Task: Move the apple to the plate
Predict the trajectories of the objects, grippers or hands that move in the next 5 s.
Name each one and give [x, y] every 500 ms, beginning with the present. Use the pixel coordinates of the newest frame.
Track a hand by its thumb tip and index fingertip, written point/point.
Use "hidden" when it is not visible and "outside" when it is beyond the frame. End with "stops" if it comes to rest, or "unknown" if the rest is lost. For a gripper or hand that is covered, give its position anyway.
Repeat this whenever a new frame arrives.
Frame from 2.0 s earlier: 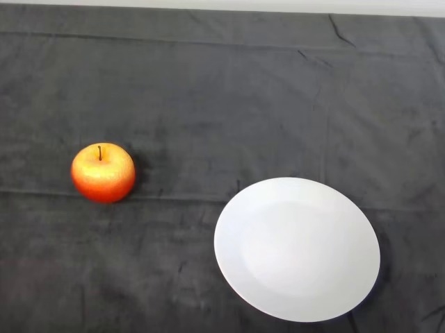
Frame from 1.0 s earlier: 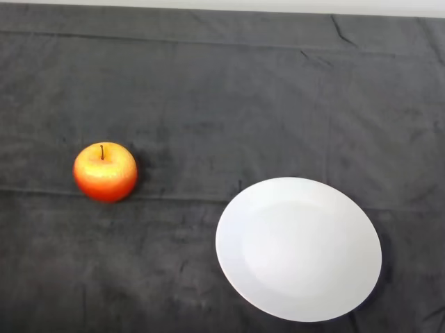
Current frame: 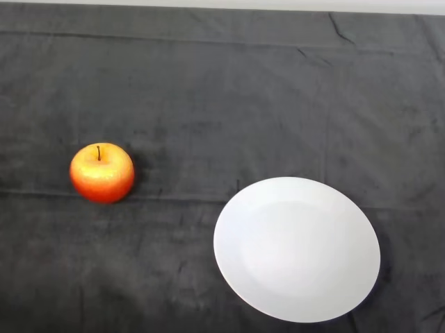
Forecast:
red and yellow apple: [102, 173] [102, 173] [102, 173] [102, 173] [102, 173] [104, 172] [102, 167] [106, 160] [128, 111] [195, 119] [232, 142]
black robot hand: outside [5, 180]/[0, 69] [70, 201]/[0, 78] [104, 216]/[49, 80] [129, 216]/[95, 80] [129, 229]/[101, 105] [128, 203]/[127, 138] [131, 196]/[129, 133] [148, 151]/[154, 78] [206, 160]/[226, 86] [238, 183]/[268, 111]

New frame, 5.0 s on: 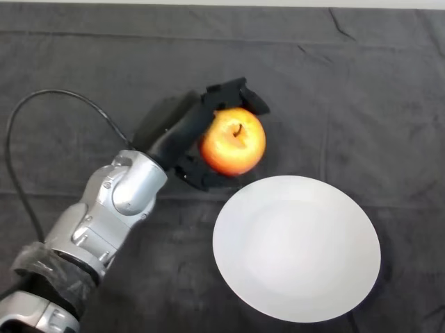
red and yellow apple: [232, 142] [264, 173] [291, 207] [298, 205] [318, 202] [314, 216] stops
black robot hand: [238, 183]/[268, 111] [267, 216]/[302, 146] [289, 250]/[332, 185] [297, 249]/[343, 159] [298, 249]/[339, 132] [265, 243]/[310, 122] [229, 224]/[266, 77] [180, 185]/[196, 22] [147, 181]/[137, 18] [92, 181]/[54, 24] [41, 173]/[0, 31]

